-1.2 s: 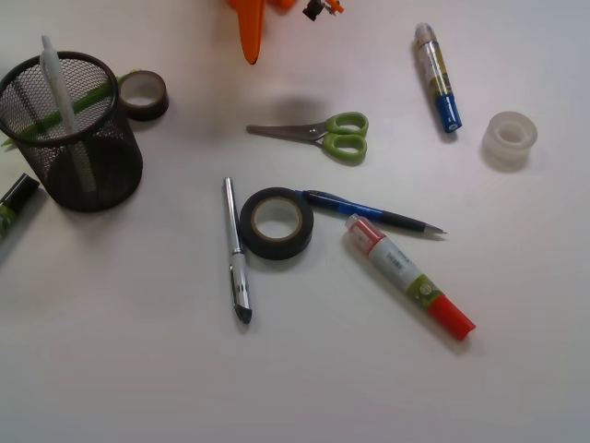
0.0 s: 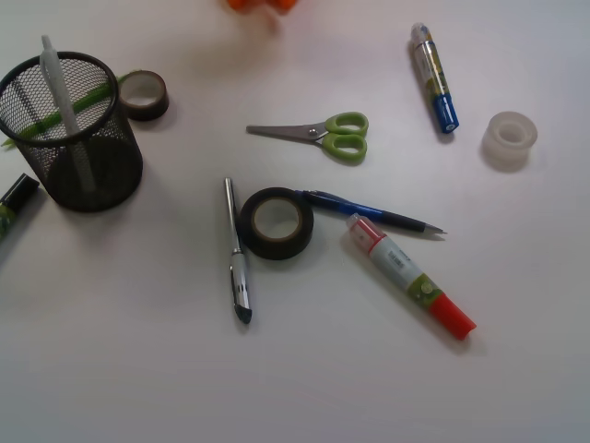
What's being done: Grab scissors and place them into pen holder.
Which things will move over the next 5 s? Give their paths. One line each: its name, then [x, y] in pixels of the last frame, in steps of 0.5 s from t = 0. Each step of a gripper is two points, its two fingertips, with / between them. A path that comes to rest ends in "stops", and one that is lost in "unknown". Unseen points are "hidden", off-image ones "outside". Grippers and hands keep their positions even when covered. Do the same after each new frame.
green-handled scissors: [320, 135] [320, 135] [320, 135] [320, 135] [320, 134] [321, 134] [319, 123] hidden hidden [35, 14] [36, 39]
orange gripper: outside outside [343, 121]/[344, 95] [349, 122]/[348, 95] [351, 134]/[350, 106] [354, 147]/[352, 118] [350, 138]/[349, 111] outside outside outside outside

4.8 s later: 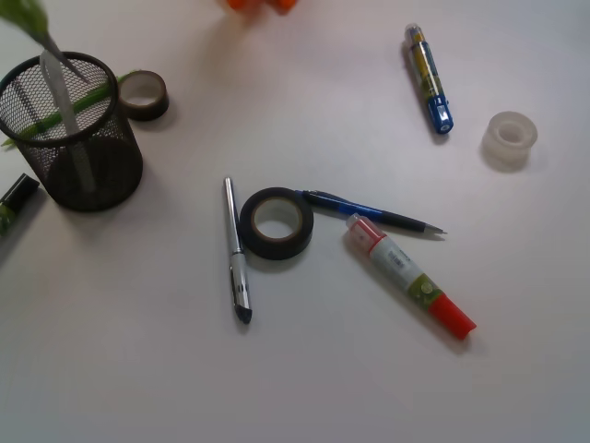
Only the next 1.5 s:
green-handled scissors: [32, 23] [42, 62] [52, 101] [53, 109]
white pen: [68, 113] [57, 114] [46, 116] [43, 116]

